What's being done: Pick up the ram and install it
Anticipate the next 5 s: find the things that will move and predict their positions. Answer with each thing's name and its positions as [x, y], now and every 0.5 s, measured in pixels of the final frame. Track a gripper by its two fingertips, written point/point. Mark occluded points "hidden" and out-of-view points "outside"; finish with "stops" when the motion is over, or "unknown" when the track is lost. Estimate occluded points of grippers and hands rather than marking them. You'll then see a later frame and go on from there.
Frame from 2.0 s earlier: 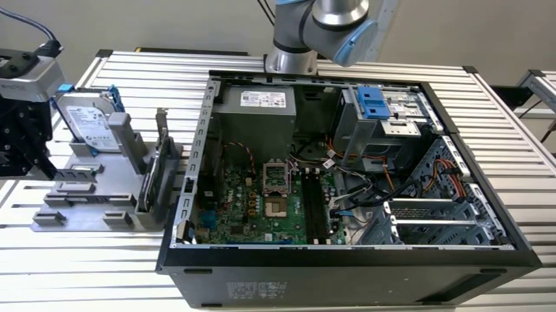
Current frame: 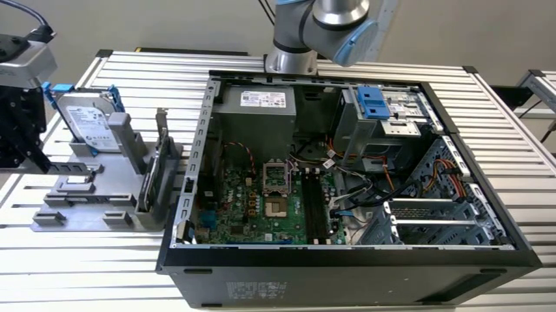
RAM stick: [42, 168] [42, 168] [40, 167] [37, 165] [34, 163] [31, 160] [28, 157] [25, 153] [22, 150] [19, 146] [15, 143]
gripper: [38, 171]/[38, 171] [38, 171]/[38, 171] [38, 171]/[38, 171] [36, 169]/[36, 169] [34, 167]/[34, 167] [31, 164]/[31, 164] [28, 160]/[28, 160] [25, 157]/[25, 157] [21, 153]/[21, 153] [17, 149]/[17, 149] [14, 145]/[14, 145]

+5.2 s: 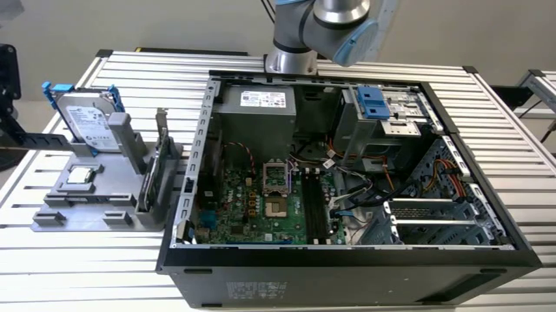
RAM stick: [14, 141] [11, 138] [8, 135] [6, 132] [4, 131] [2, 129] [1, 127] stops
gripper: [13, 144]/[13, 144] [10, 141]/[10, 141] [8, 138]/[8, 138] [6, 136]/[6, 136] [4, 134]/[4, 134] [2, 132]/[2, 132] [0, 130]/[0, 130] outside stops

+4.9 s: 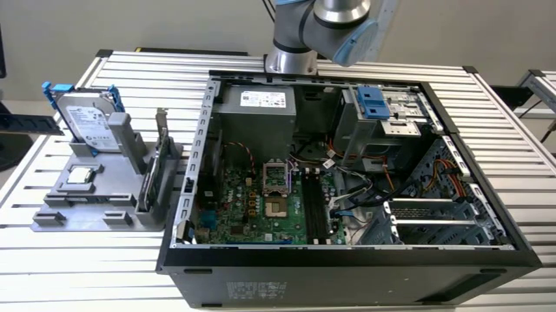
RAM stick: [0, 123] [3, 123] [8, 123] [11, 123] [13, 123] [14, 123] [15, 123] [17, 123] [18, 123] stops
gripper: outside [1, 126]/[1, 126] [7, 126]/[7, 126] [12, 126]/[12, 126] [14, 126]/[14, 126] [16, 126]/[16, 126] [17, 126]/[17, 126] [17, 126]/[17, 126] [21, 126]/[21, 126] stops

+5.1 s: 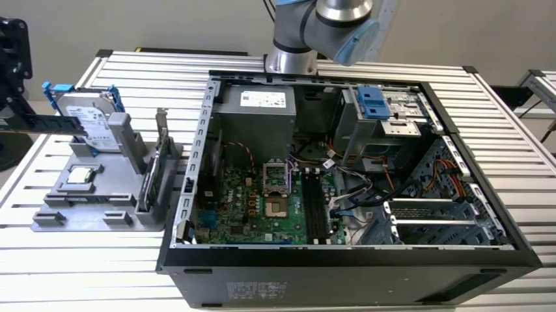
RAM stick: [23, 123] [25, 123] [28, 124] [32, 124] [40, 124] [48, 124] [56, 124] [64, 124] [71, 124] [79, 124] [86, 124]
gripper: [23, 126]/[23, 126] [24, 126]/[24, 126] [27, 126]/[27, 126] [33, 127]/[33, 127] [41, 127]/[41, 127] [49, 127]/[49, 127] [58, 127]/[58, 127] [67, 127]/[67, 127] [76, 127]/[76, 127] [83, 127]/[83, 127] [90, 127]/[90, 127]

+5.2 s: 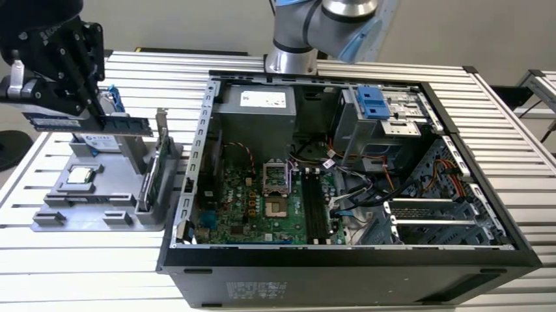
RAM stick: [89, 124] [96, 124] [102, 124] [108, 124] [116, 125] [123, 125] [129, 125] [138, 125] [146, 125] [153, 125] [160, 125]
gripper: [93, 127]/[93, 127] [99, 127]/[99, 127] [106, 127]/[106, 127] [112, 127]/[112, 127] [119, 128]/[119, 128] [126, 128]/[126, 128] [134, 128]/[134, 128] [141, 128]/[141, 128] [149, 128]/[149, 128] [156, 128]/[156, 128] [164, 128]/[164, 128]

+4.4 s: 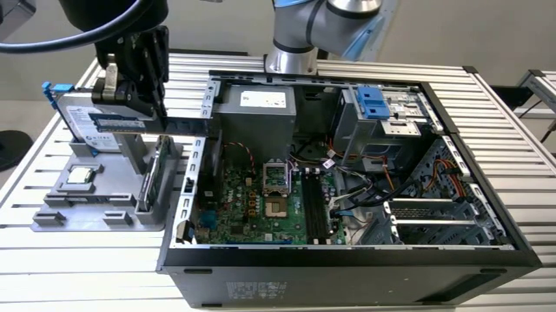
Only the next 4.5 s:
RAM stick: [151, 125] [159, 125] [166, 125] [174, 125] [182, 125] [191, 126] [202, 126] [210, 126] [218, 126] [226, 126]
gripper: [154, 128]/[154, 128] [162, 128]/[162, 128] [171, 128]/[171, 128] [180, 128]/[180, 128] [187, 128]/[187, 128] [195, 128]/[195, 128] [204, 129]/[204, 129] [213, 129]/[213, 129] [221, 129]/[221, 129] [228, 129]/[228, 129]

